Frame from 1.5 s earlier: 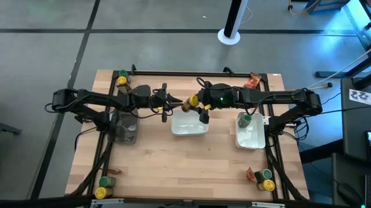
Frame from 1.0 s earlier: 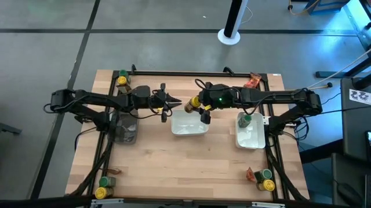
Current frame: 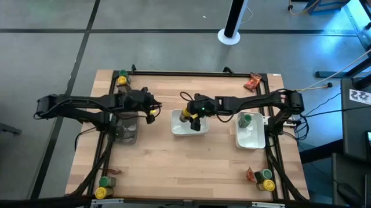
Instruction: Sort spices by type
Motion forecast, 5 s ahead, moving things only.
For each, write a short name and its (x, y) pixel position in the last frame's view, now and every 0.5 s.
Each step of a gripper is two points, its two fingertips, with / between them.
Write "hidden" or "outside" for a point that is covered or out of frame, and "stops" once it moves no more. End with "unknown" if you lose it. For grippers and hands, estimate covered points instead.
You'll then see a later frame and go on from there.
yellow-lidded spice jar: (185, 115) (183, 116) (180, 117) (179, 118) stops
robot's left gripper: (162, 104)/(162, 106) (164, 111)/(164, 112) stops
robot's right gripper: (184, 118)/(185, 110) (179, 119)/(181, 111) (178, 120)/(180, 112) (178, 121)/(179, 113) (178, 122)/(179, 114) (178, 123)/(180, 113) (180, 122)/(181, 112) (184, 115)/(186, 106) (173, 113)/(173, 112) stops

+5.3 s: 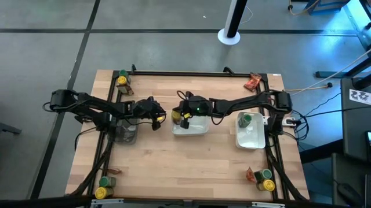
robot's left gripper: (166, 113)/(166, 114) (166, 113)/(167, 114) (166, 112)/(167, 114) (166, 112)/(167, 114) (166, 112)/(167, 114) (166, 112)/(167, 114) (166, 112)/(167, 114) (166, 112)/(167, 114) (167, 112)/(168, 113) (171, 107)/(172, 109) (172, 107)/(172, 108)
robot's right gripper: (173, 110)/(173, 109) (177, 111)/(177, 111) (179, 111)/(179, 111) (175, 110)/(175, 110) (190, 102)/(190, 102) (213, 90)/(214, 89) (217, 99)/(220, 94) (224, 124)/(229, 114) (235, 141)/(243, 133) (250, 161)/(260, 155) (261, 172)/(272, 167)

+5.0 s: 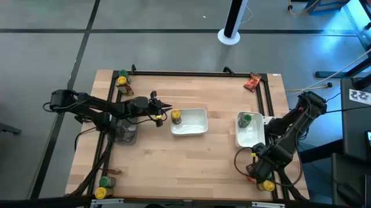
robot's right gripper: (261, 172)/(272, 167) (259, 175)/(269, 169) (262, 178)/(272, 173) (260, 178)/(271, 173) (262, 177)/(269, 173) (264, 176)/(271, 171) (262, 162)/(270, 158) (244, 143)/(252, 139) (242, 133)/(250, 129) (249, 131)/(256, 128) (248, 132)/(256, 129)

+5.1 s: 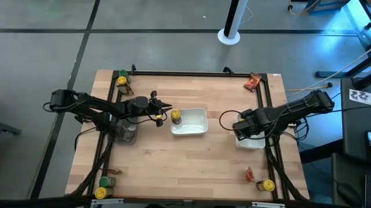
robot's right gripper: (248, 133)/(255, 130) (244, 134)/(251, 131) (243, 133)/(252, 130) (241, 134)/(251, 130) (243, 145)/(252, 140) (254, 160)/(264, 154) (259, 173)/(269, 168) (262, 183)/(272, 177) stops

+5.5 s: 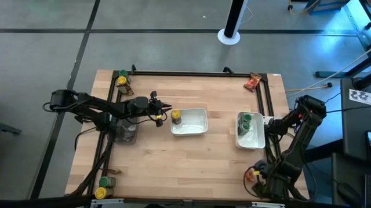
yellow-lidded spice jar: hidden hidden hidden hidden hidden hidden hidden hidden (210, 121) (200, 113) (193, 116)
robot's left gripper: (172, 107)/(172, 108) (172, 107)/(172, 108) (172, 107)/(172, 108) (172, 107)/(172, 108) (172, 107)/(172, 108) (172, 107)/(172, 108) (172, 107)/(172, 108) (172, 107)/(172, 108) (175, 105)/(175, 106) (182, 109)/(182, 110) (185, 113)/(185, 113)
robot's right gripper: (261, 192)/(273, 182) (262, 192)/(273, 182) (258, 193)/(271, 184) (261, 195)/(273, 186) (264, 194)/(272, 187) (263, 195)/(271, 189) (256, 184)/(265, 178) (229, 156)/(236, 148) (218, 131)/(223, 122) (207, 119)/(211, 110) (199, 122)/(202, 112)

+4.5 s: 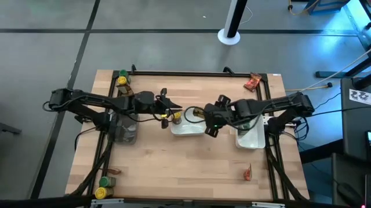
yellow-lidded spice jar: (200, 113) (193, 116) (191, 116) (191, 116) hidden hidden hidden hidden hidden hidden hidden
robot's left gripper: (182, 109)/(182, 110) (185, 113)/(185, 113) (188, 114)/(188, 114) (187, 114)/(187, 114) (187, 115)/(187, 116) (175, 111)/(175, 111) (171, 109)/(171, 110) stops
robot's right gripper: (207, 119)/(211, 110) (199, 122)/(202, 112) (197, 121)/(200, 112) (195, 121)/(198, 111) (192, 119)/(195, 109) (193, 120)/(196, 110) (194, 121)/(197, 112) (197, 120)/(200, 111) (195, 121)/(198, 112) (195, 121)/(199, 111) (196, 120)/(200, 107)

